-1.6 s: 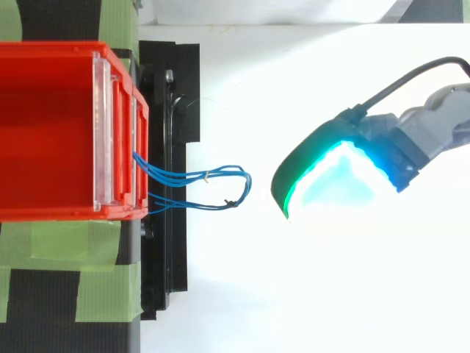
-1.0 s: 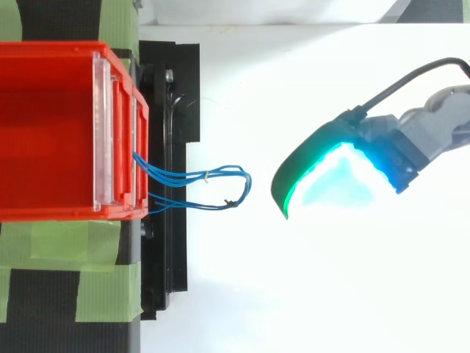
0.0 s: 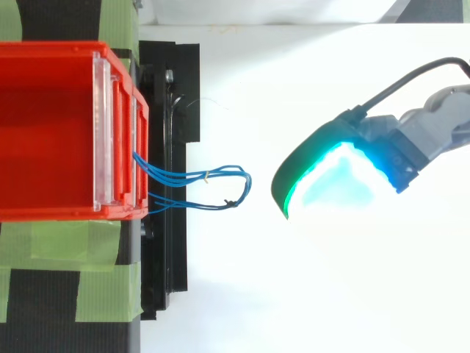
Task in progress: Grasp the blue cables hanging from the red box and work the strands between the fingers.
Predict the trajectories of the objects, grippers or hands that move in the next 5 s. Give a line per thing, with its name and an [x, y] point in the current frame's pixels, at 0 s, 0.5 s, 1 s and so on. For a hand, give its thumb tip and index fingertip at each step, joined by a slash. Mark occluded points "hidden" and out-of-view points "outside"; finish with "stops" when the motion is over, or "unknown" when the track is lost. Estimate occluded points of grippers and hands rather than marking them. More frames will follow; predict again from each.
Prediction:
five-fingered robot hand: [469, 310]/[297, 218] [469, 316]/[298, 225] [469, 322]/[299, 231] [469, 327]/[297, 236] [469, 313]/[291, 238] [469, 239]/[289, 185] [449, 215]/[276, 184] [397, 190]/[241, 156] [375, 164]/[223, 127] [350, 164]/[215, 118] [320, 192]/[198, 134]

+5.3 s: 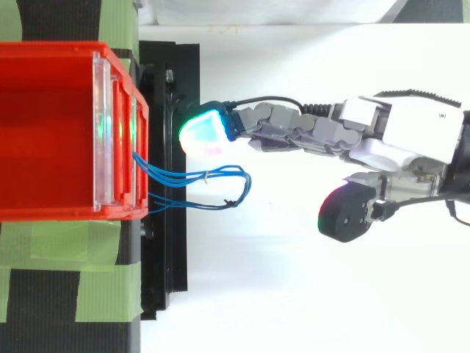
blue cable bundle: [197, 184] [197, 184] [197, 184] [197, 184] [197, 184] [197, 184] [198, 186] [198, 188] [201, 196] [207, 201] [212, 203]
five-fingered robot hand: [303, 208]/[185, 149] [289, 229]/[182, 162] [272, 243]/[178, 170] [250, 248]/[162, 180] [246, 248]/[161, 184] [244, 252]/[157, 184] [243, 254]/[155, 184] [243, 254]/[159, 185] [242, 252]/[161, 186] [238, 249]/[160, 185] [234, 248]/[159, 185]

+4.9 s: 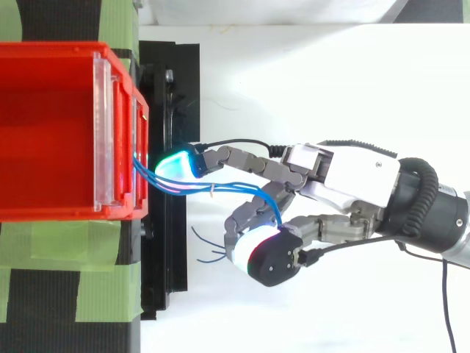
blue cable bundle: [211, 204] [214, 198] [217, 192] [219, 189] stops
five-fingered robot hand: [234, 248]/[159, 185] [234, 250]/[159, 188] [234, 252]/[159, 191] [234, 255]/[161, 200] [234, 255]/[166, 211] [234, 253]/[174, 209] [236, 250]/[182, 207] stops

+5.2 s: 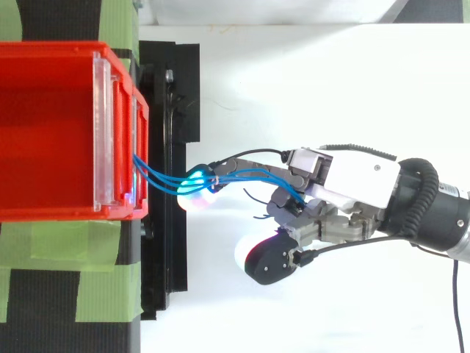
blue cable bundle: [222, 187] [222, 187] [222, 186] [221, 186] [219, 185] [222, 185] [224, 180] [226, 175] [227, 171] [227, 170] [227, 174]
five-fingered robot hand: [236, 249]/[183, 206] [236, 250]/[186, 210] [236, 250]/[189, 213] [228, 252]/[182, 214] [219, 229]/[178, 207] [225, 216]/[175, 204] [228, 202]/[178, 193] [231, 187]/[180, 182] [230, 177]/[183, 178] [225, 173]/[187, 184] [217, 174]/[195, 195]

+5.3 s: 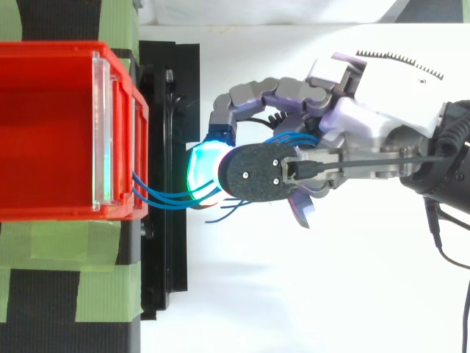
five-fingered robot hand: [212, 174]/[201, 201] [214, 180]/[205, 203] [216, 185]/[209, 204] [214, 199]/[217, 211] [209, 202]/[220, 214] [206, 190]/[206, 204] [206, 196]/[206, 209] [201, 183]/[193, 200] [203, 190]/[202, 206] [208, 197]/[214, 213] [214, 206]/[227, 220]

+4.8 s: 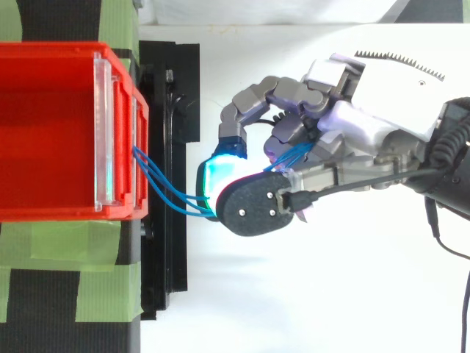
blue cable bundle: [226, 184] [227, 186] [226, 176] [225, 176] [225, 175] [223, 173] [222, 171] stops
five-fingered robot hand: [211, 201]/[221, 218] [217, 213]/[236, 223] [206, 183]/[176, 177] [215, 214]/[209, 206] [209, 212]/[211, 210] [199, 212]/[197, 208] [192, 209]/[188, 208] [190, 198]/[189, 204] [192, 195]/[196, 200] [199, 209]/[204, 204] [198, 210]/[206, 207]

